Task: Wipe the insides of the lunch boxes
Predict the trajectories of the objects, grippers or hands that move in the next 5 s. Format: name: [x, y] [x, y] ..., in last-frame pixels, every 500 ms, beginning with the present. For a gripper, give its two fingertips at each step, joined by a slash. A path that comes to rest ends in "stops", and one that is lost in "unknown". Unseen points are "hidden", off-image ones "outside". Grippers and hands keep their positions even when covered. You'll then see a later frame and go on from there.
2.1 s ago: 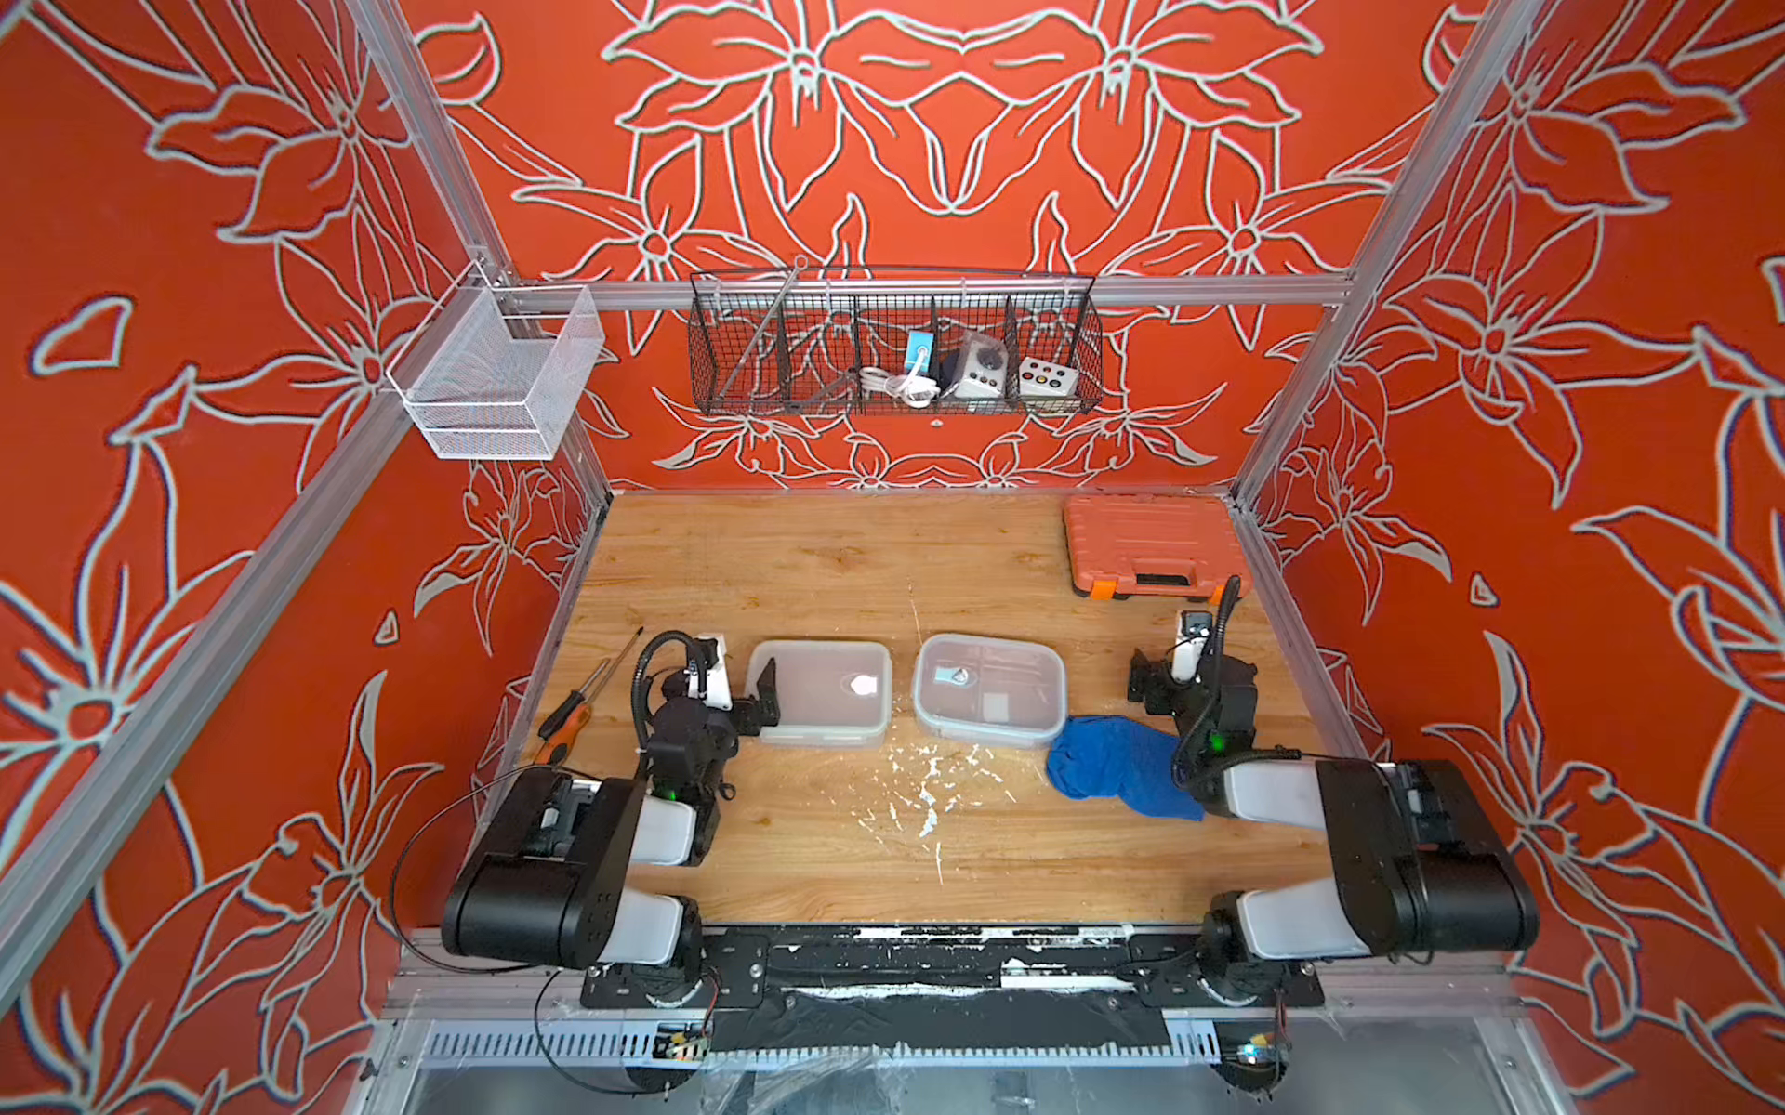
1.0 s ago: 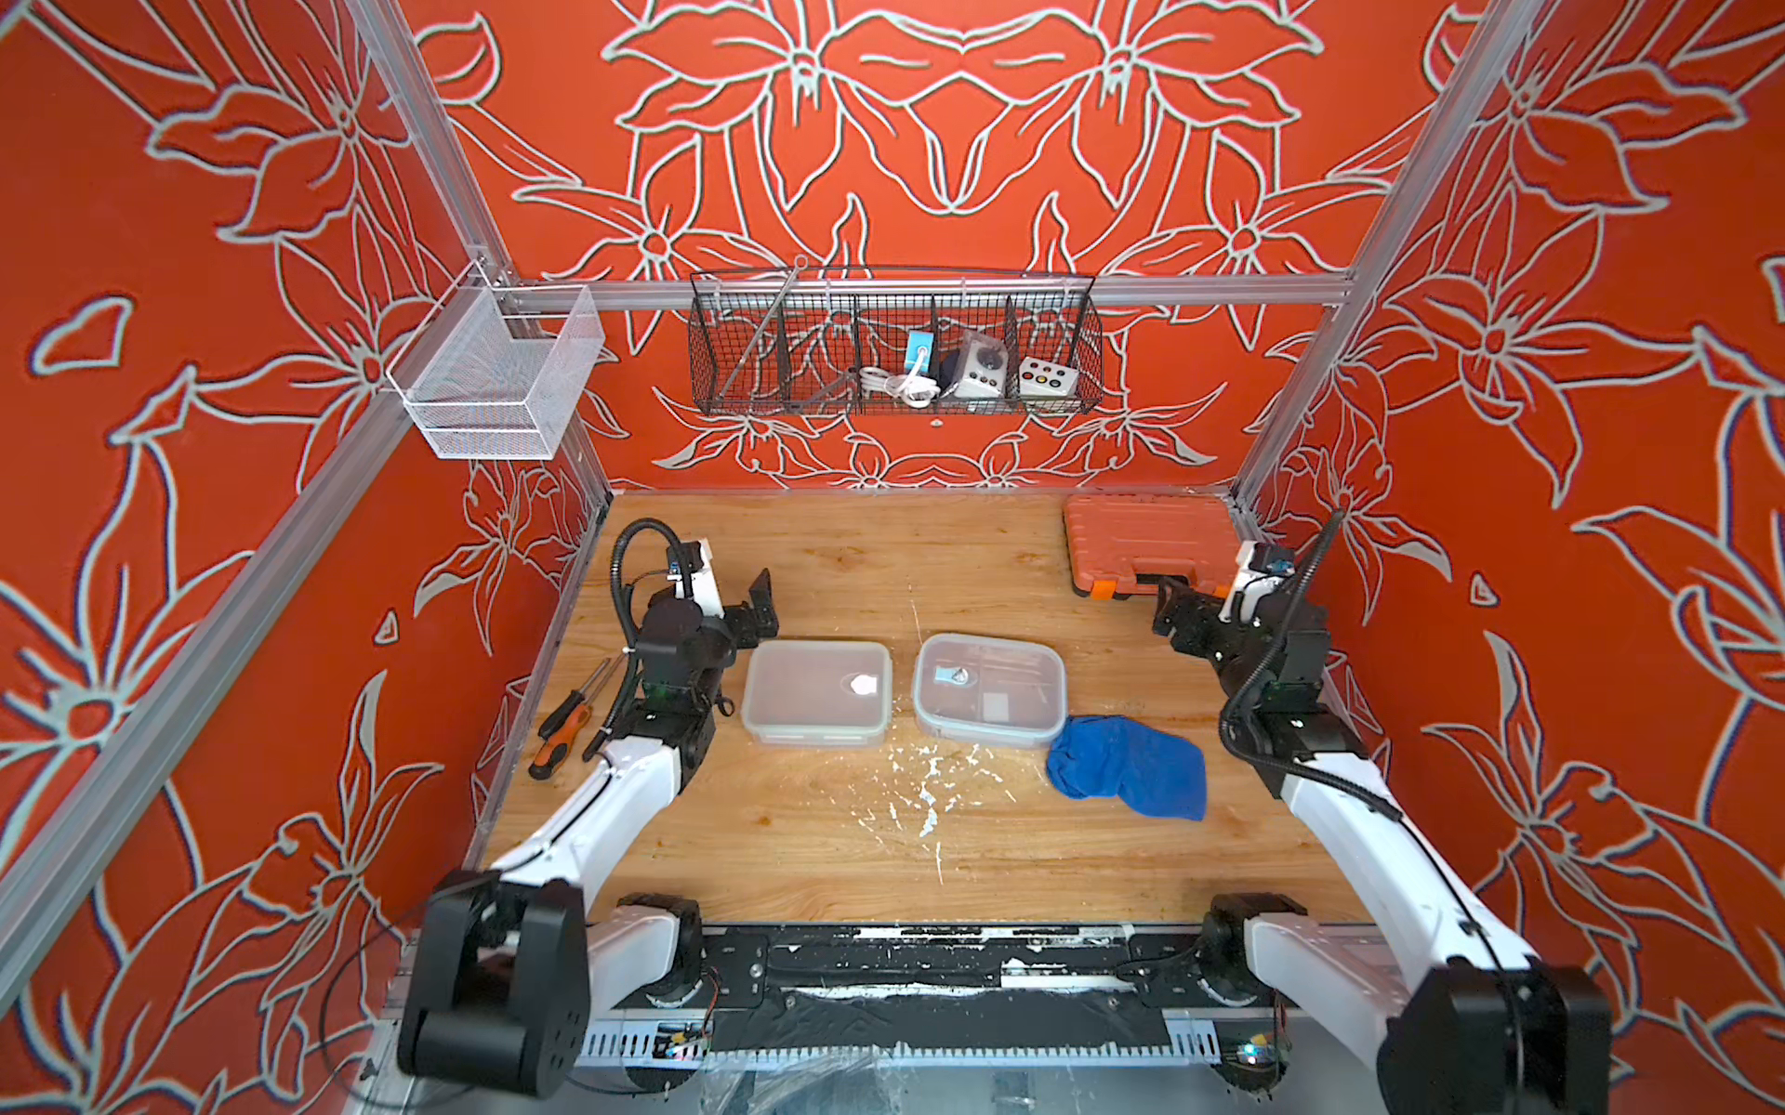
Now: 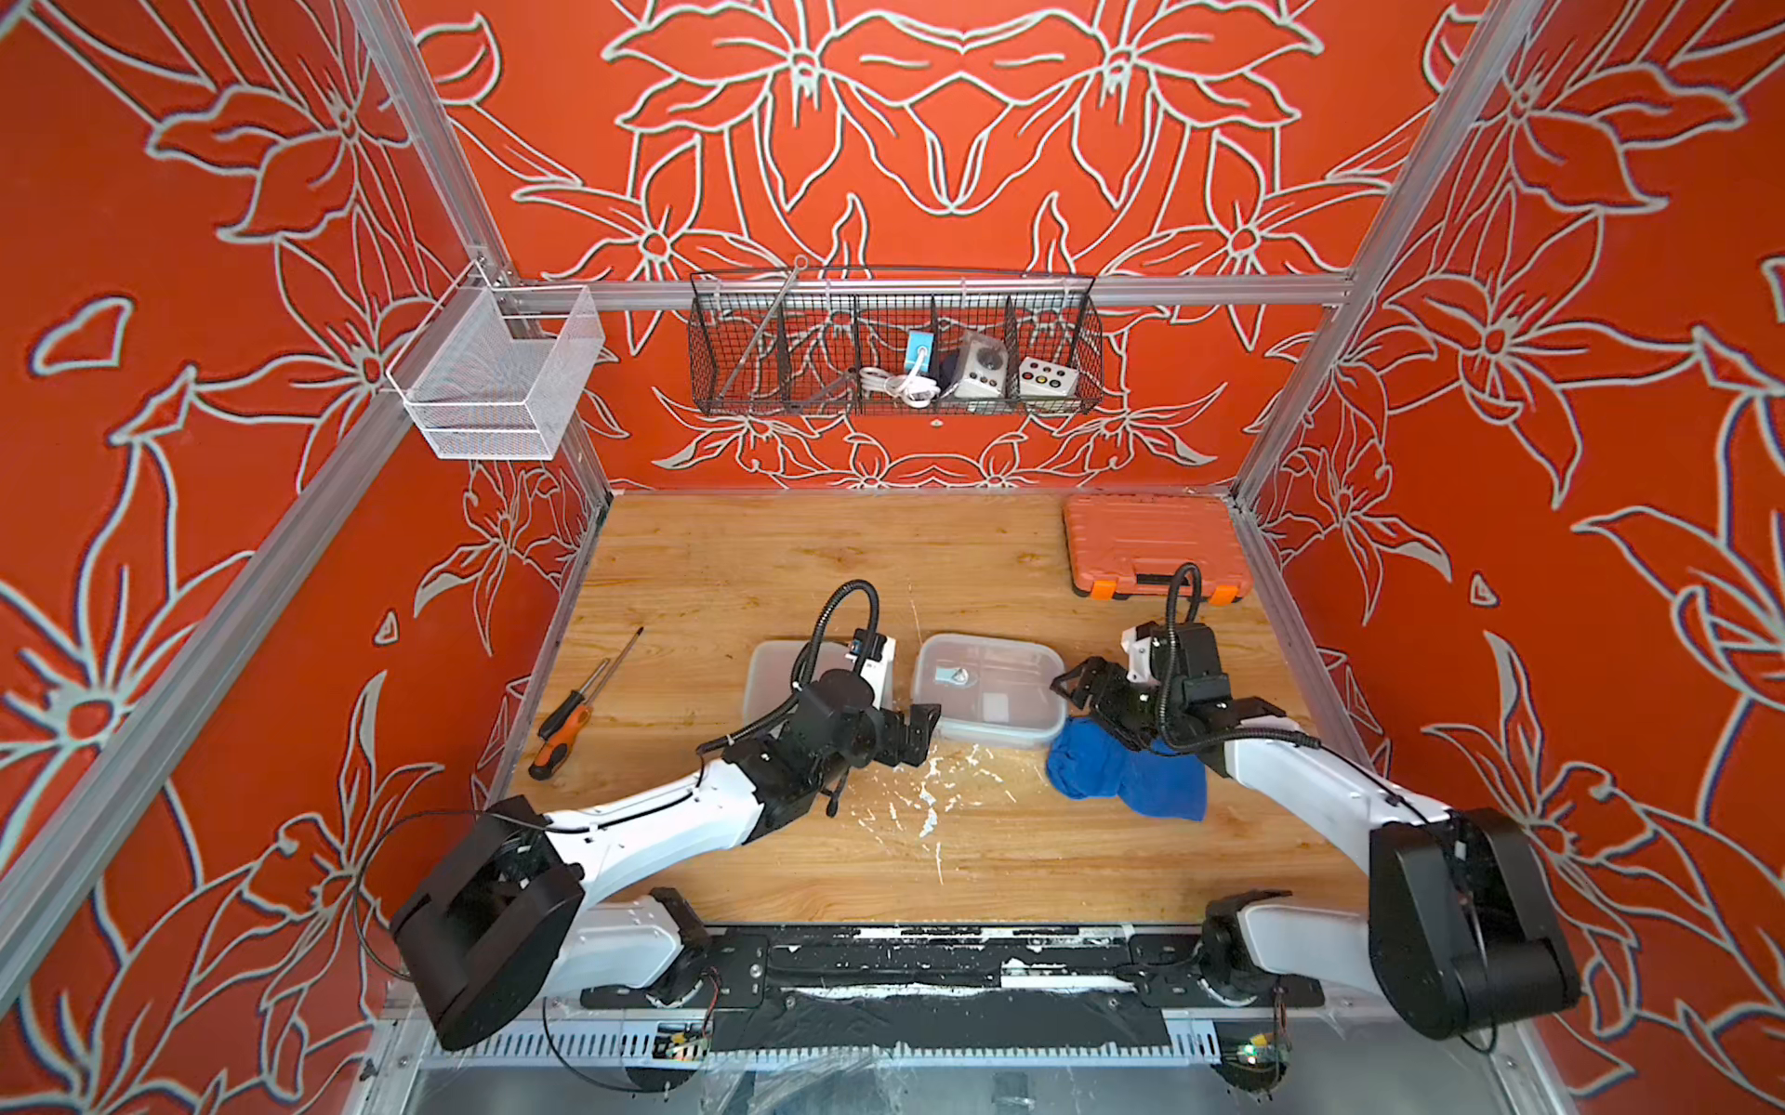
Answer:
robot's left gripper: [877, 687]/[938, 708] [897, 682]/[956, 698] [900, 674]/[960, 686] [890, 664]/[951, 673] [864, 673]/[927, 676] [732, 642]/[793, 618] [709, 661]/[767, 631] [706, 667]/[763, 636] [701, 670]/[759, 639] [750, 639]/[816, 627] [900, 659]/[962, 679]
robot's right gripper: [1055, 684]/[1089, 712] [1037, 669]/[1068, 693] [1020, 652]/[1048, 672] [1011, 628]/[1039, 647] [1040, 628]/[1074, 642] [928, 676]/[960, 676] [878, 728]/[910, 723] [858, 722]/[889, 717] [830, 709]/[862, 703] [864, 680]/[899, 673] [1018, 663]/[1050, 682]

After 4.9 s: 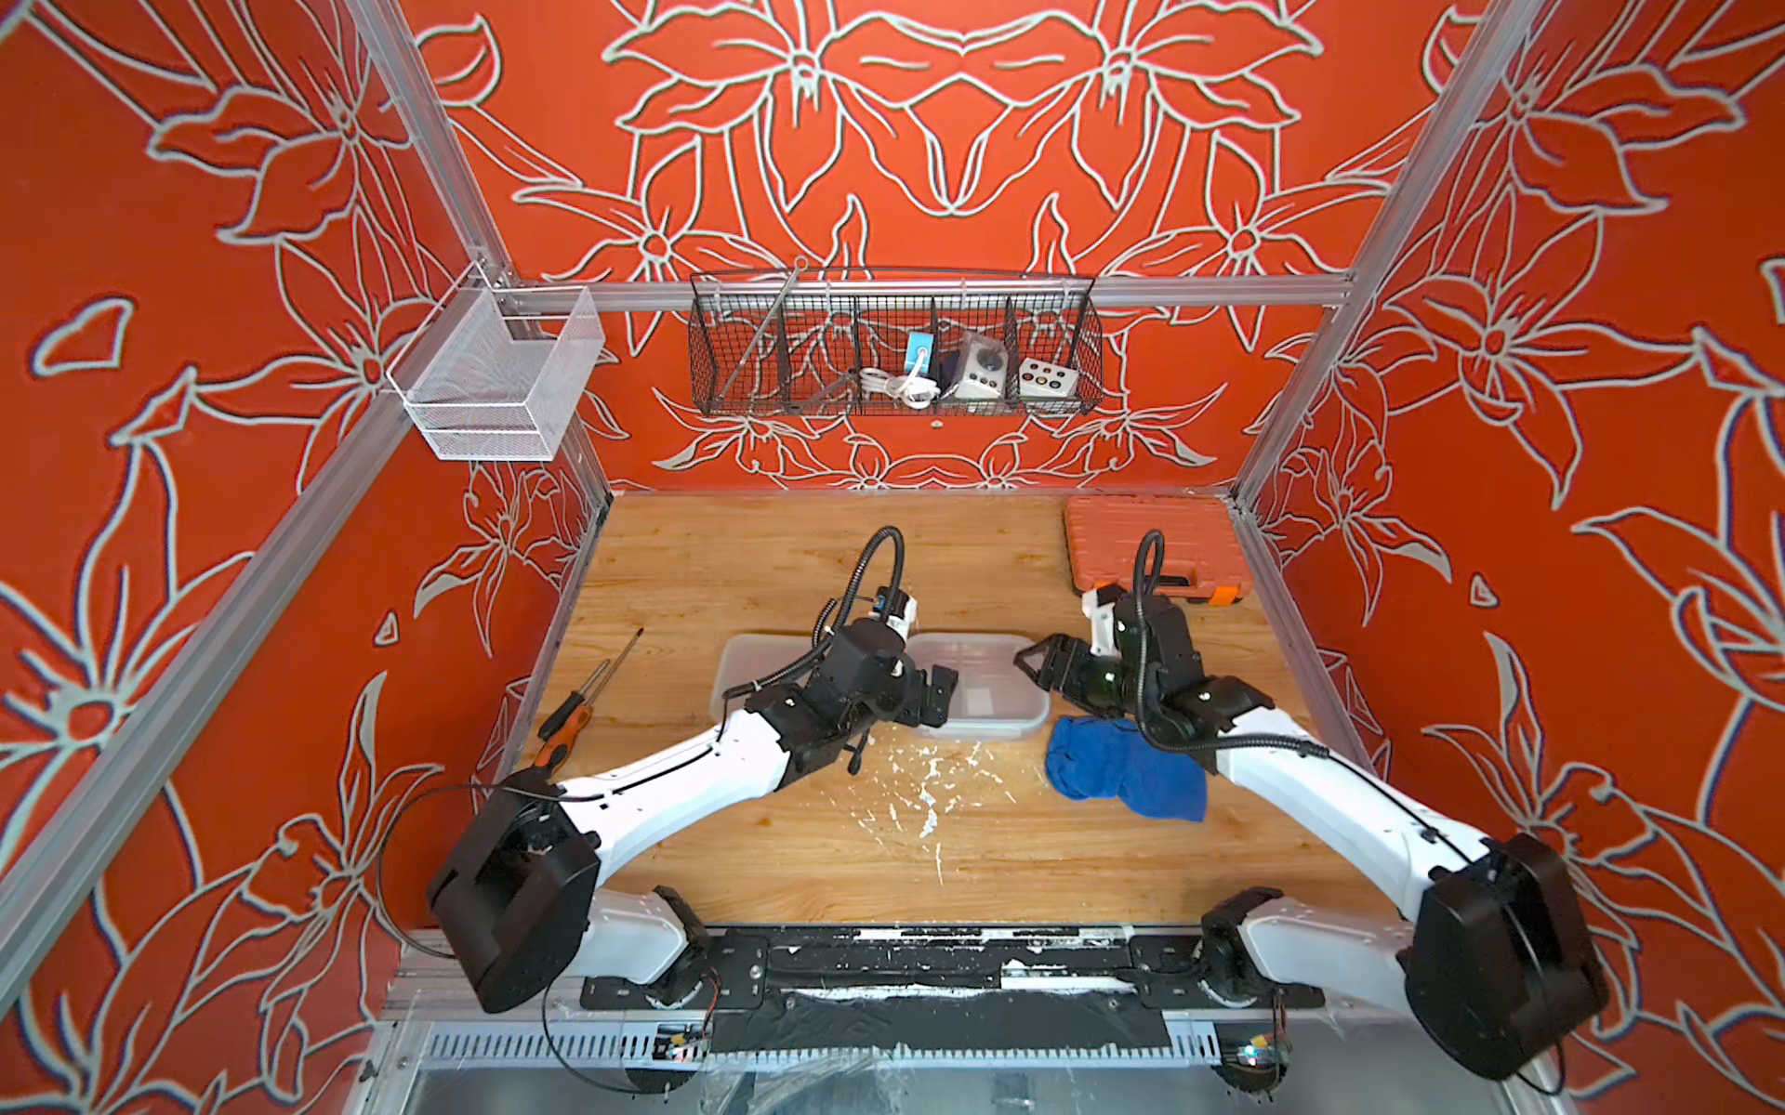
clear lunch box with blue label: [973, 683] [973, 683] [973, 683] [973, 683] [973, 683] [968, 680] [965, 680] [966, 677] [968, 677] [979, 677] [1010, 677]
robot's left gripper: [890, 655]/[953, 672] [936, 673]/[993, 703] [948, 671]/[1002, 705] [956, 664]/[1006, 698] [965, 659]/[1013, 691] [970, 660]/[1015, 691] [973, 659]/[1017, 689] [916, 639]/[968, 656] [885, 658]/[939, 660] [899, 669]/[950, 665] [937, 661]/[988, 658]
robot's right gripper: [1016, 656]/[1048, 673] [1051, 675]/[1075, 702] [1044, 677]/[1058, 706] [1036, 667]/[1042, 695] [1044, 666]/[1049, 693] [1034, 657]/[1035, 677] [1037, 661]/[1038, 671] [1052, 651]/[1062, 673] [1078, 647]/[1108, 669] [1058, 636]/[1093, 650] [1051, 644]/[1087, 655]

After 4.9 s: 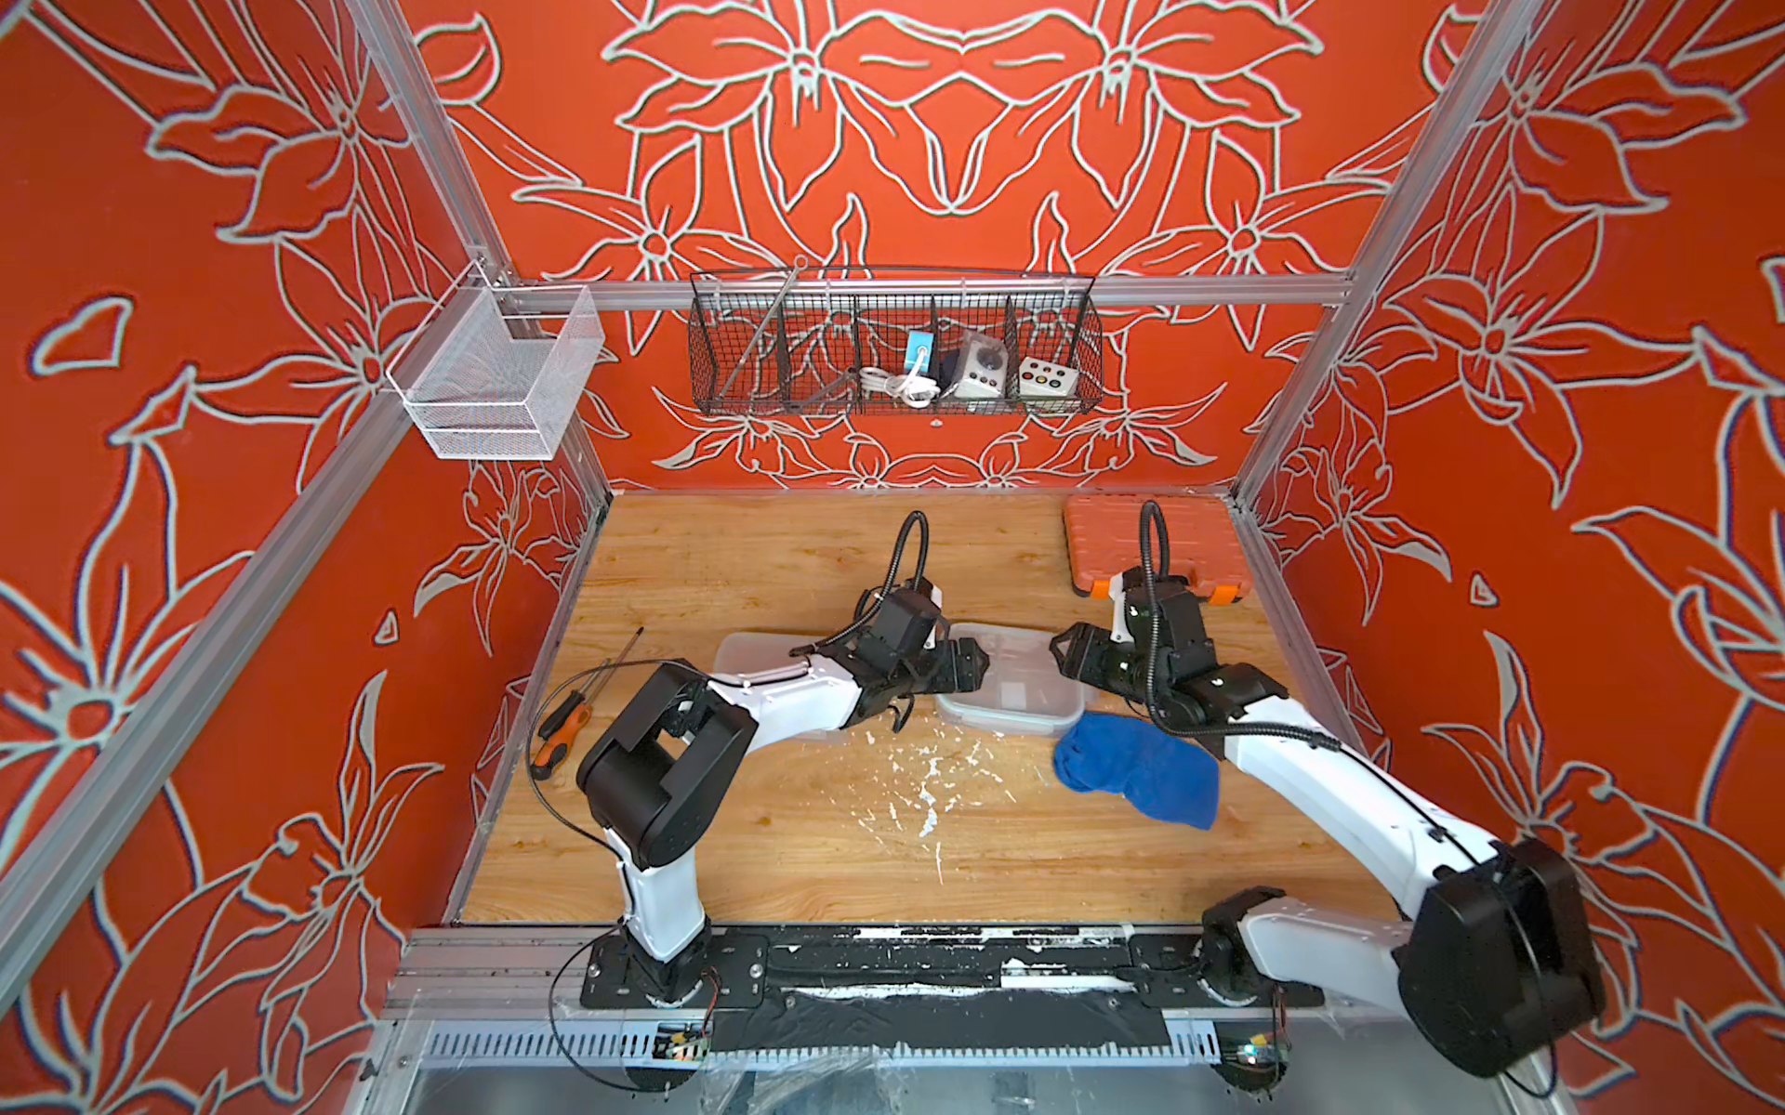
robot's left gripper: [936, 661]/[986, 660] [911, 683]/[960, 669] [935, 676]/[972, 651] [940, 683]/[971, 652] [945, 673]/[970, 643] [950, 666]/[964, 647] stops
robot's right gripper: [1055, 642]/[1091, 654] [1026, 644]/[1062, 649] [1024, 657]/[1063, 657] [1023, 662]/[1062, 659] [1022, 660]/[1059, 658] [1022, 659]/[1058, 656] [1010, 661]/[1044, 656] [1008, 658]/[1038, 653] stops

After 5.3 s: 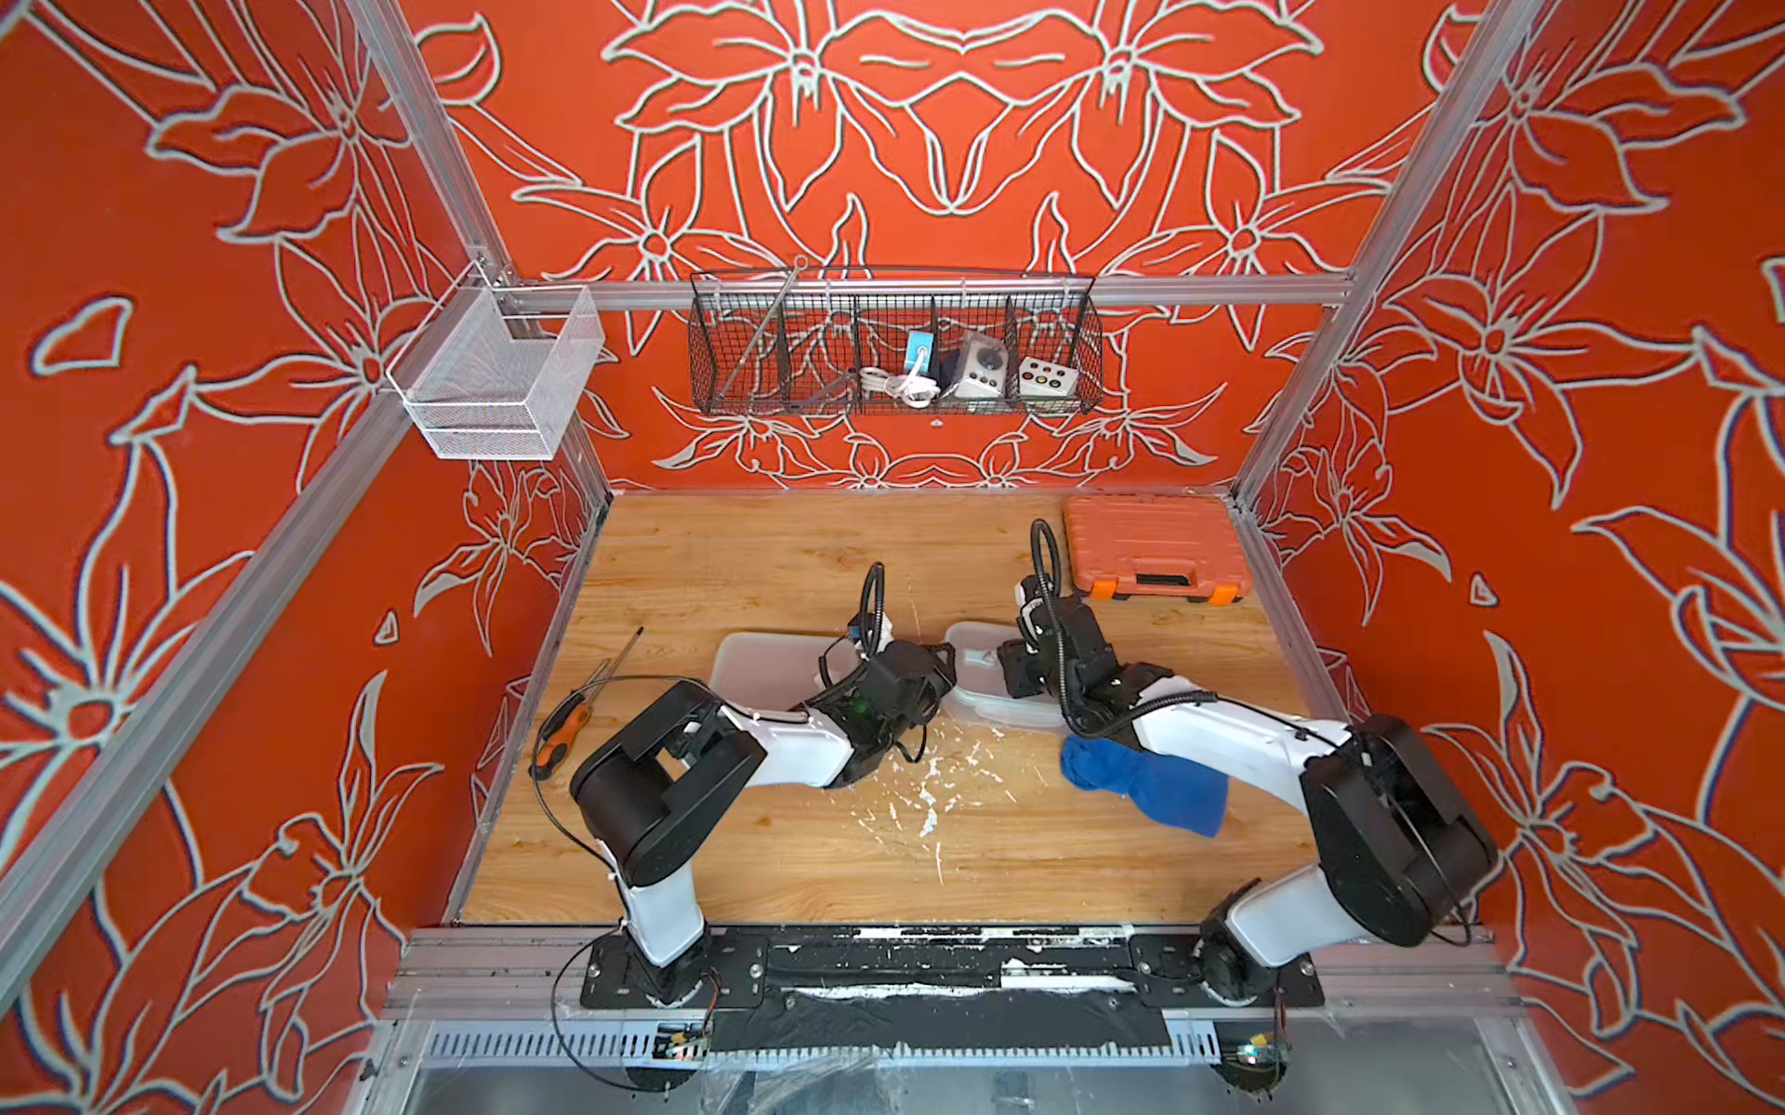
robot's left gripper: [937, 661]/[950, 651] [930, 666]/[940, 660] [914, 690]/[935, 678] [936, 687]/[958, 666] [931, 703]/[947, 677] [944, 693]/[955, 671] [945, 690]/[954, 672] [945, 687]/[949, 679] [941, 687]/[946, 679] [940, 682]/[946, 674] [932, 673]/[932, 673]

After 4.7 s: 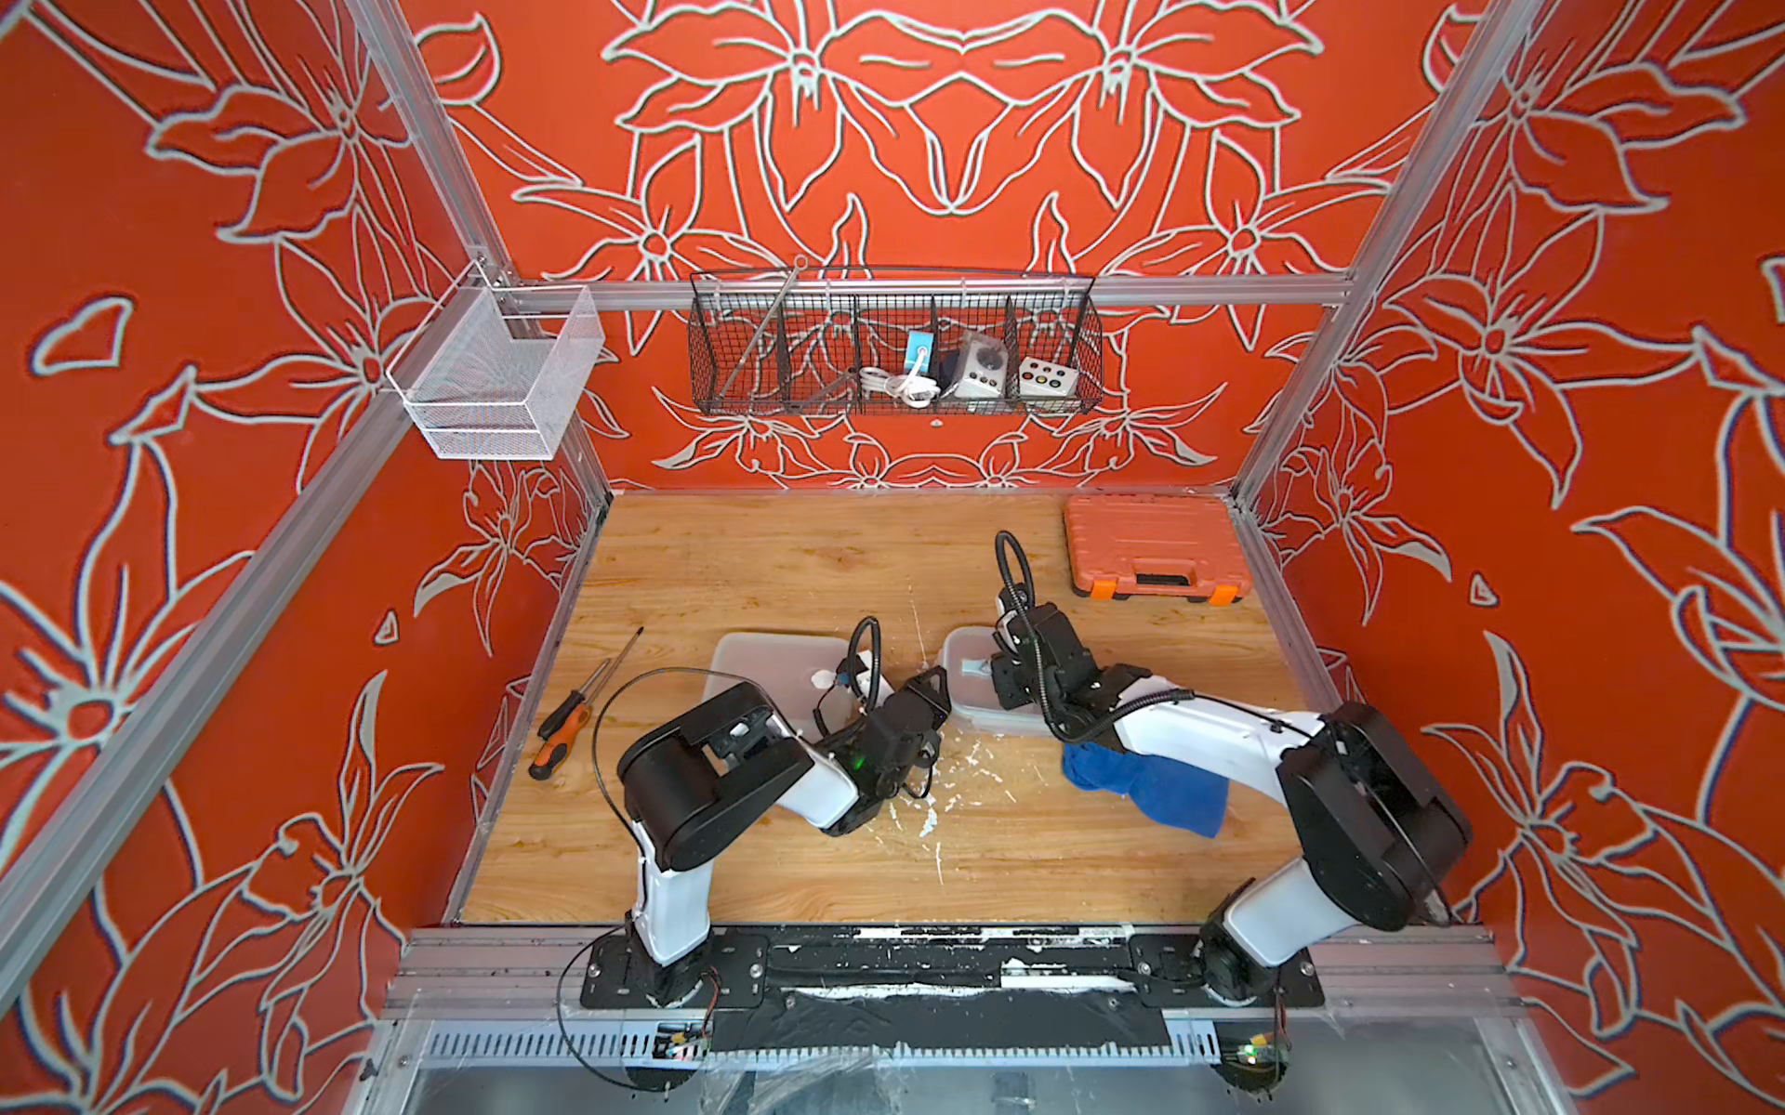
clear lunch box with blue label: [1012, 680] [1015, 680] [1018, 681] [1018, 687] [1018, 689] [991, 677] [976, 680] [979, 677] stops
robot's left gripper: [938, 681]/[945, 673] [932, 672]/[932, 672] [928, 681]/[954, 661] [923, 596]/[959, 580] [985, 611]/[1022, 617] [972, 626]/[1004, 635] [935, 655]/[967, 660] [934, 661]/[965, 663] [938, 614]/[975, 618] [929, 658]/[964, 659] [926, 656]/[961, 655]
robot's right gripper: [995, 672]/[1020, 663] [998, 671]/[1023, 663] [998, 672]/[1030, 663] [1053, 678]/[1095, 682] [1066, 713]/[1105, 727] [1037, 679]/[1071, 692] [1000, 621]/[1031, 631] [962, 585]/[989, 596] [1012, 610]/[1043, 625] [1010, 642]/[1040, 658] [984, 602]/[1010, 617]

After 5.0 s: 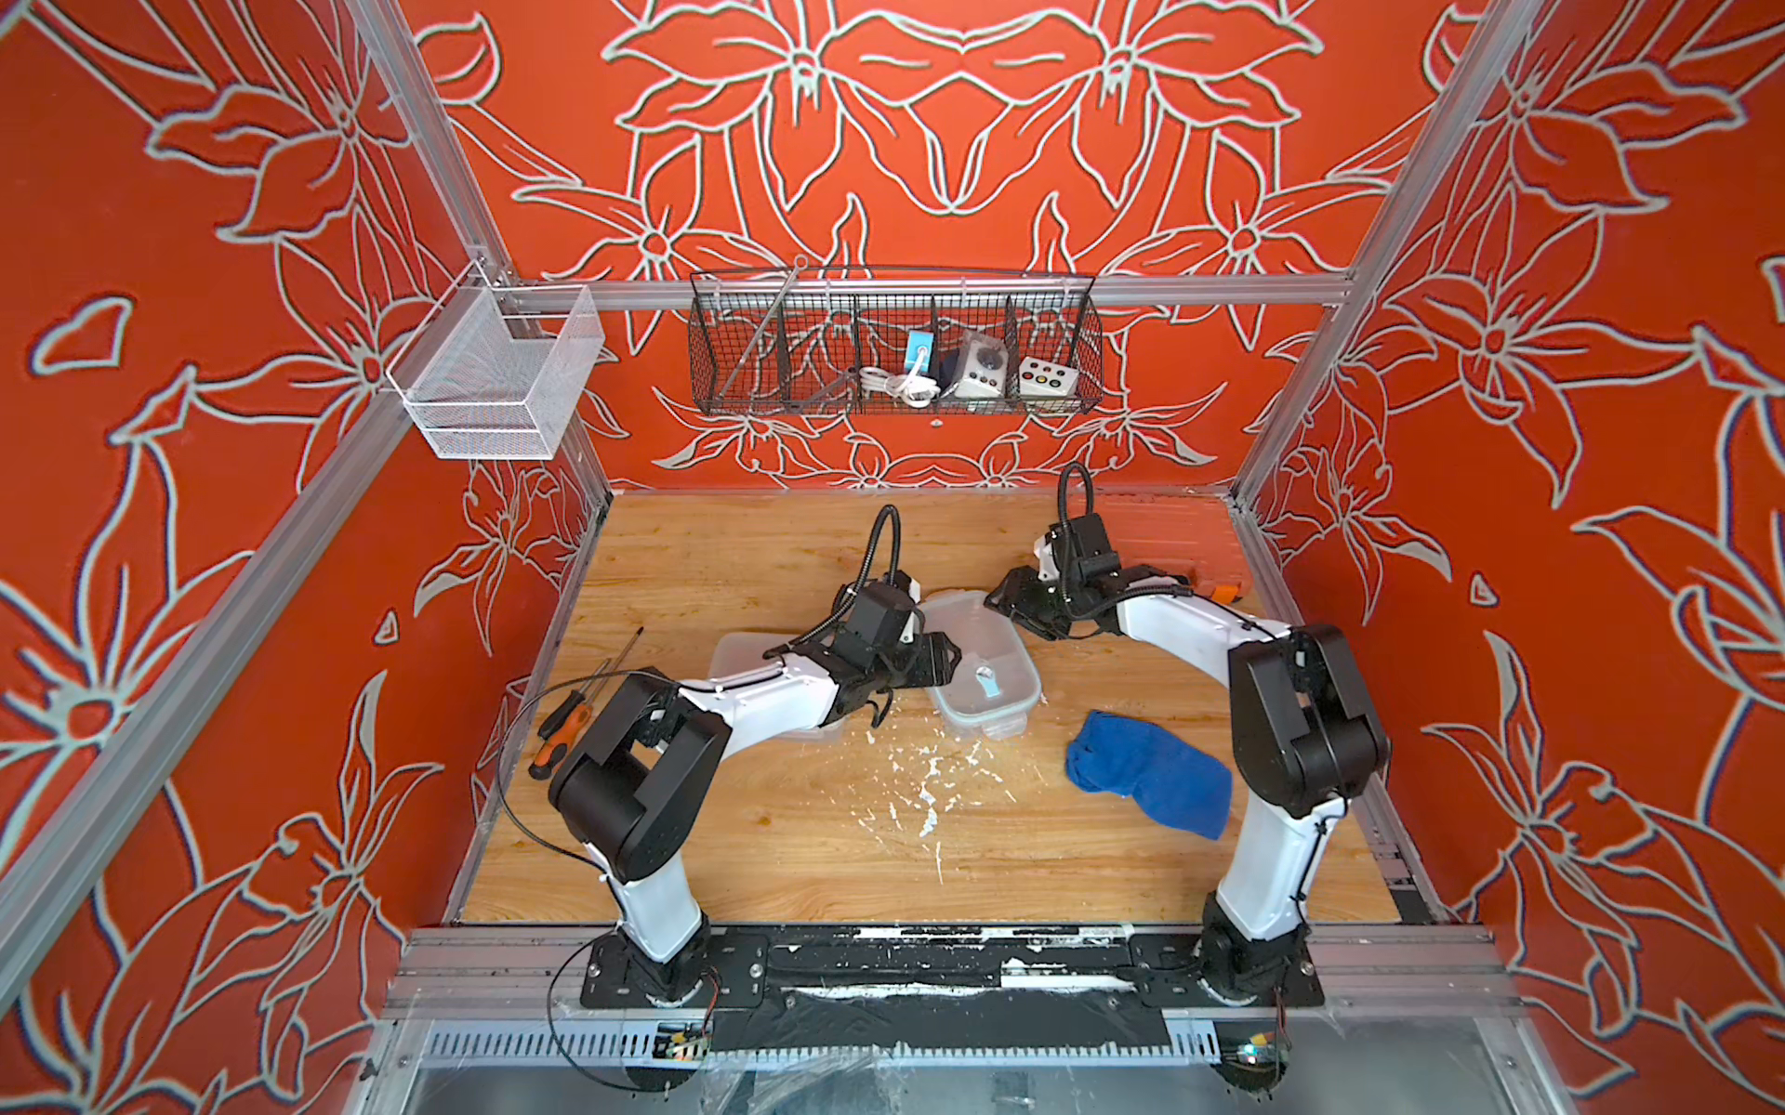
robot's left gripper: [926, 656]/[961, 655] [920, 618]/[959, 616] [994, 629]/[1026, 635] [981, 656]/[1012, 662] [984, 657]/[1015, 662] [989, 655]/[1020, 661] [996, 651]/[1027, 658] [1003, 651]/[1035, 657] [977, 651]/[1011, 655] stops
robot's right gripper: [984, 602]/[1010, 617] [1004, 620]/[1031, 640] [1032, 649]/[1052, 676] [1028, 643]/[1040, 673] [1021, 638]/[1028, 668] [1027, 643]/[1029, 663] [1032, 646]/[1033, 655] [1034, 655]/[1035, 674] [1034, 655]/[1034, 676] [1030, 650]/[1030, 665] [1035, 654]/[1035, 659]

